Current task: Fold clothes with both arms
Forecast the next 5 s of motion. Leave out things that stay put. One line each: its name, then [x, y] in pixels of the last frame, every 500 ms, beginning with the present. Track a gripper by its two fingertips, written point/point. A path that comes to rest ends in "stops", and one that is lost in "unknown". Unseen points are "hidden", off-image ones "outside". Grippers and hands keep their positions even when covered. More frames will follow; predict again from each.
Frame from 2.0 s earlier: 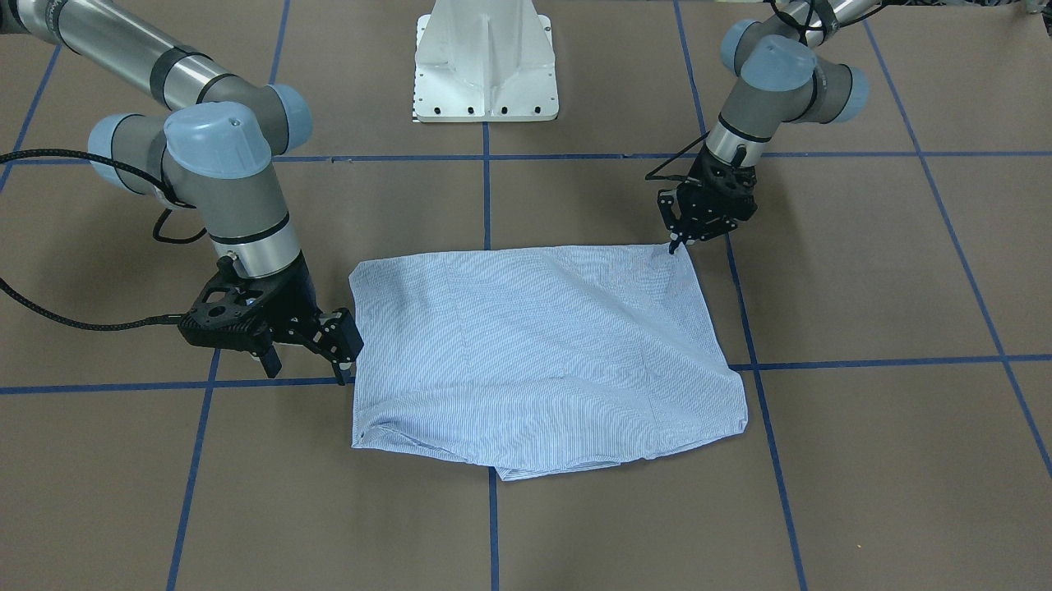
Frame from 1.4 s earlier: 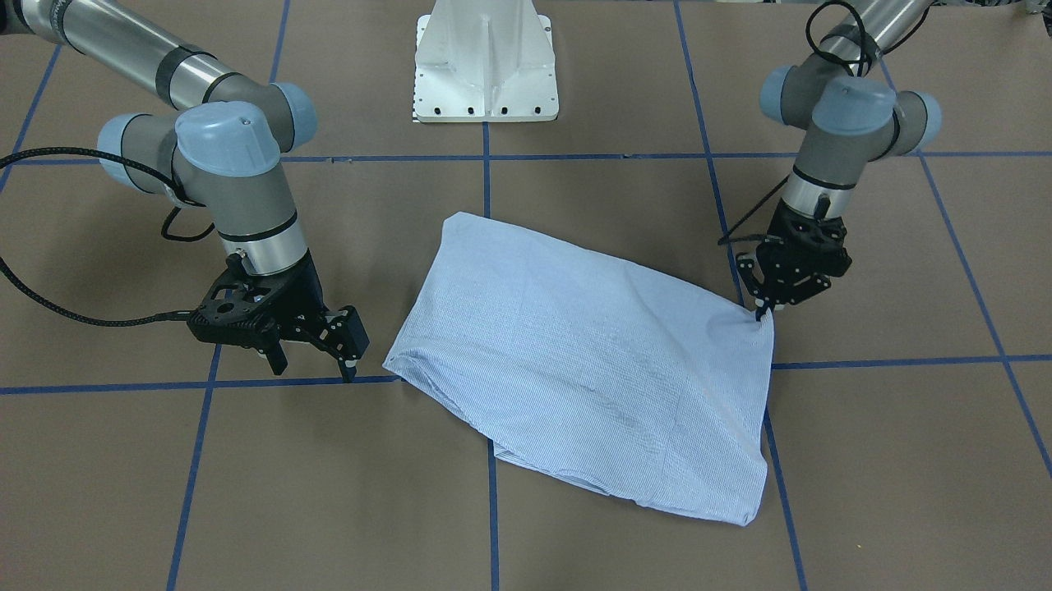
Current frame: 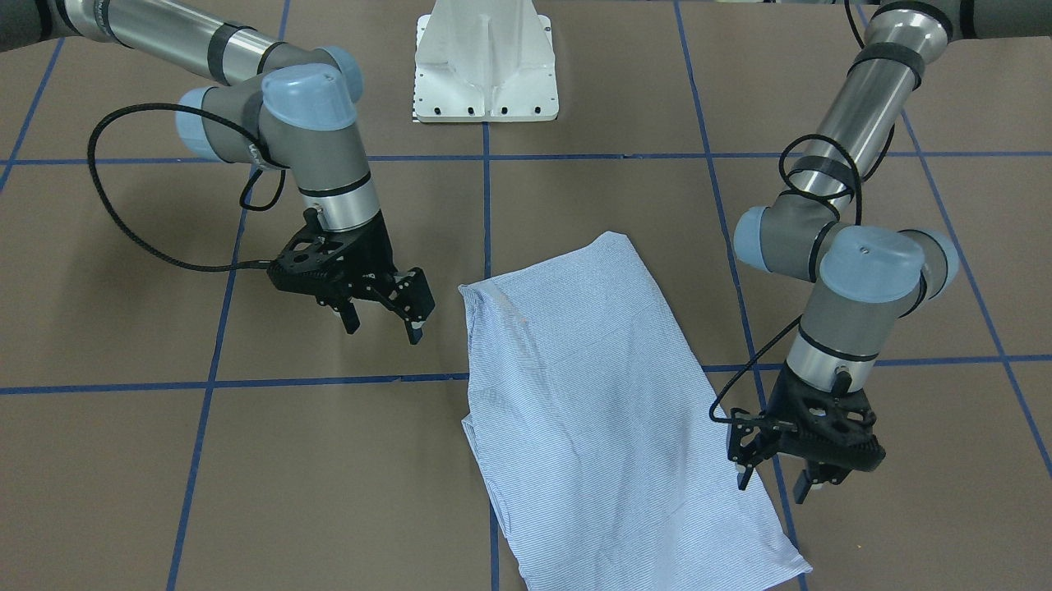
light blue striped garment: [607, 433] [607, 433] [607, 433] [607, 433] [607, 433] [607, 433] [607, 433] [607, 433] [596, 426] [587, 419] [587, 419]
robot's left gripper: [789, 500]/[745, 489] [822, 453]/[750, 433] [822, 448]/[750, 428] [822, 447]/[751, 428] [822, 447]/[751, 427] [822, 447]/[751, 428] [822, 447]/[751, 427] [819, 442]/[747, 422] [808, 376]/[741, 356] [686, 280]/[637, 267] [625, 250]/[593, 247]
robot's right gripper: [414, 341]/[356, 332] [479, 298]/[431, 277] [509, 292]/[469, 268] [506, 303]/[470, 280] [501, 307]/[469, 286] [497, 309]/[473, 293] [486, 304]/[485, 303] [495, 299]/[494, 298] [476, 283]/[474, 283] [467, 282]/[465, 281] [466, 283]/[465, 282]

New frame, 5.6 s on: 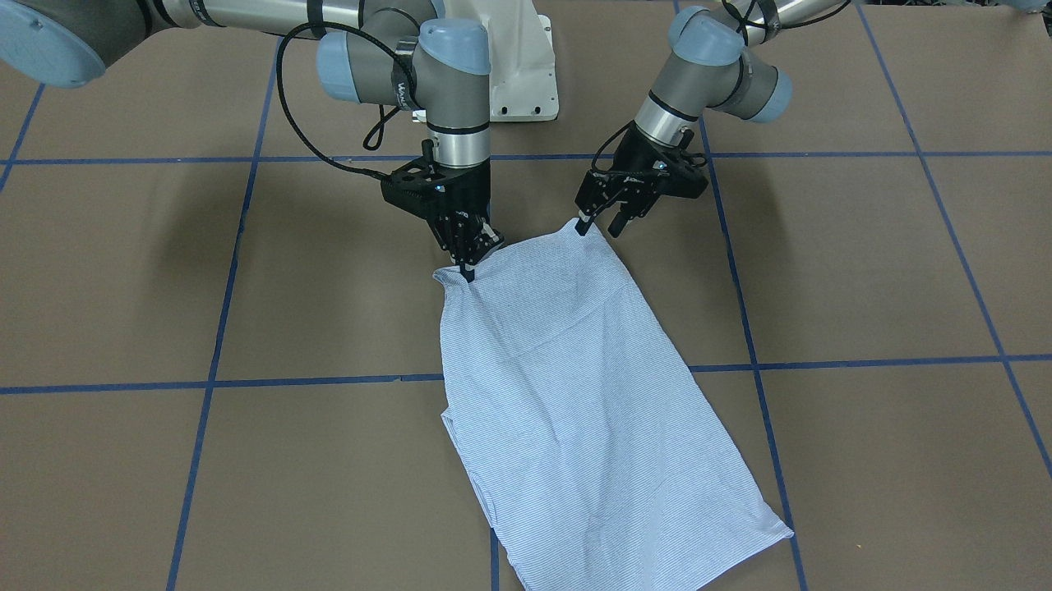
light blue striped garment: [587, 419] [585, 416] [582, 414] [557, 368] [523, 305] [489, 241] [486, 261] [490, 285] [494, 307] [498, 325] [499, 326]
robot's left gripper: [610, 237]/[580, 235] [605, 240]/[580, 239] [587, 238]/[586, 238] [567, 200]/[566, 200] [571, 141]/[571, 140] [572, 79]/[572, 78] [566, 138]/[565, 137] [572, 234]/[571, 234] [591, 314]/[590, 314] [596, 361]/[595, 361] [605, 374]/[599, 374]
robot's right gripper: [466, 283]/[464, 282] [466, 283]/[464, 282] [463, 283]/[461, 282] [437, 236]/[435, 235] [421, 124]/[420, 124] [401, 100]/[398, 99] [410, 158]/[407, 157] [422, 250]/[420, 249] [445, 334]/[443, 333] [448, 353]/[446, 352] [450, 359]/[440, 356]

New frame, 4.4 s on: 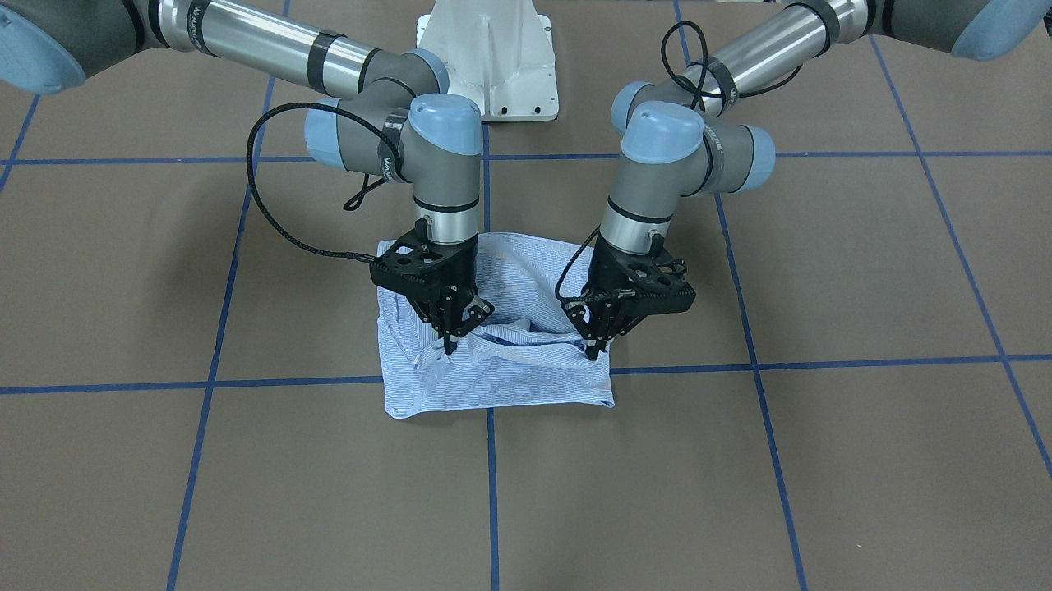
robot's left gripper: [594, 356]/[593, 356] [603, 373]/[601, 373] [641, 371]/[595, 366] [701, 365]/[639, 350] [711, 348]/[649, 331] [719, 333]/[658, 314] [717, 320]/[656, 300] [777, 274]/[708, 250] [994, 252]/[905, 229] outside outside
robot's right gripper: [448, 353]/[445, 352] [448, 357]/[445, 356] [476, 358]/[426, 344] [519, 340]/[461, 329] [506, 384]/[447, 369] [480, 417]/[419, 399] [463, 406]/[395, 392] [254, 301]/[166, 298] outside outside outside

